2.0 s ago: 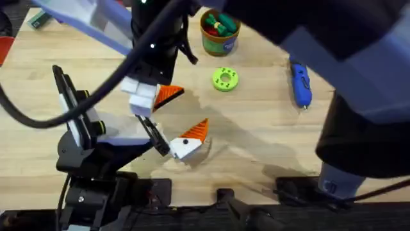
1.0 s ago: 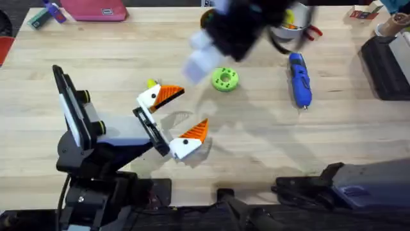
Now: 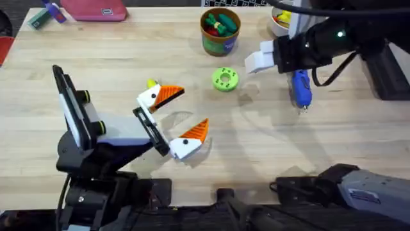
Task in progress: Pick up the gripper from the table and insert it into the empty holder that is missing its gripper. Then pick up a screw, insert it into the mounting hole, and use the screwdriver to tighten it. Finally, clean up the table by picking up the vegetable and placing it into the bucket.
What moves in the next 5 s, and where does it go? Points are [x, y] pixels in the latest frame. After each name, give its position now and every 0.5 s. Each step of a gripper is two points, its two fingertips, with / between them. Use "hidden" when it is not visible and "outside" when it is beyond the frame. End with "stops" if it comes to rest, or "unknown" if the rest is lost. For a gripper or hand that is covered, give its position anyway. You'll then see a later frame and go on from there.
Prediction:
blue electric screwdriver: [300, 81] [300, 81] [300, 81] [300, 81] [300, 81] [301, 77] [304, 68] [306, 58] [284, 20] [224, 2] [181, 7]
left gripper: [184, 90]/[208, 119] [189, 96]/[202, 112] [194, 102]/[196, 105] stops
right gripper: [252, 72]/[304, 65] [259, 71]/[311, 67] [266, 70]/[318, 69] [291, 64]/[336, 65] [296, 64]/[331, 66] [290, 66]/[320, 66] [293, 58]/[320, 58] [296, 49]/[320, 50] [302, 15]/[321, 31] outside outside

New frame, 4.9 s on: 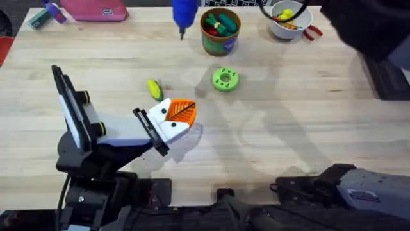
blue electric screwdriver: [184, 2] [168, 27] [165, 34] [156, 43] [142, 50] [137, 53] [135, 49] [135, 47] [136, 49] [136, 52] [133, 45]
right gripper: outside [146, 3]/[155, 0] [148, 22]/[157, 5] [140, 41]/[147, 15] [131, 61]/[137, 31] [127, 67]/[133, 38] [126, 64]/[131, 33] [126, 63]/[131, 31] [128, 65]/[133, 34] [127, 65]/[133, 37] [125, 61]/[130, 29]

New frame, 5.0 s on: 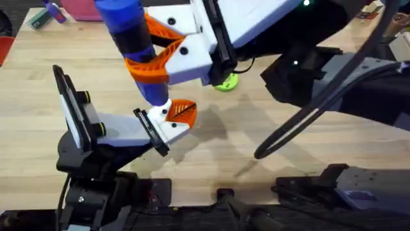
blue electric screwdriver: [133, 45] [133, 40] [133, 41] [133, 42] [134, 42] [134, 44] [132, 48] [133, 50] [134, 53] [135, 53] [135, 40]
right gripper: [125, 61]/[130, 29] [122, 53]/[129, 21] [123, 55]/[129, 24] [123, 56]/[129, 25] [123, 55]/[129, 24] [124, 57]/[130, 27] [121, 60]/[128, 30] [123, 62]/[129, 33] [125, 65]/[130, 37] [125, 66]/[130, 37] [123, 51]/[131, 20]

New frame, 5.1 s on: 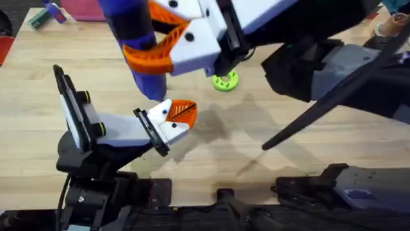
blue electric screwdriver: [135, 37] [189, 25] [255, 28] [281, 55] [284, 79] stops
left gripper: [195, 103]/[197, 105] [195, 103]/[197, 105] [195, 103]/[197, 105] [195, 103]/[197, 105] [195, 103]/[197, 105] [189, 95]/[204, 114] [175, 85]/[202, 111] [151, 71]/[186, 87] [127, 71]/[174, 76] [130, 90]/[167, 83] [139, 99]/[163, 89]
right gripper: [123, 47]/[131, 15] outside [240, 33]/[250, 9] [266, 64]/[270, 44] [269, 88]/[272, 72] [266, 88]/[272, 53] [264, 76]/[283, 41] [263, 46]/[310, 37] [285, 50]/[345, 54] [283, 63]/[347, 72] [280, 69]/[345, 78]

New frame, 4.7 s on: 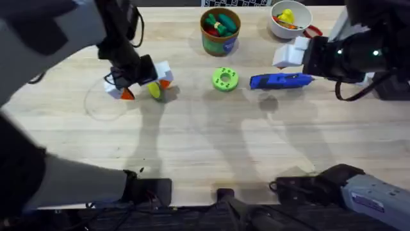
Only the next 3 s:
yellow toy corn: [155, 90] [154, 91] [153, 86] [169, 36] [200, 19] [210, 24] [209, 23]
left gripper: [134, 99]/[165, 88] [142, 98]/[162, 90] [149, 93]/[159, 87] [165, 39]/[176, 36] [196, 22]/[206, 20] [198, 29]/[229, 24] [175, 10]/[220, 9]

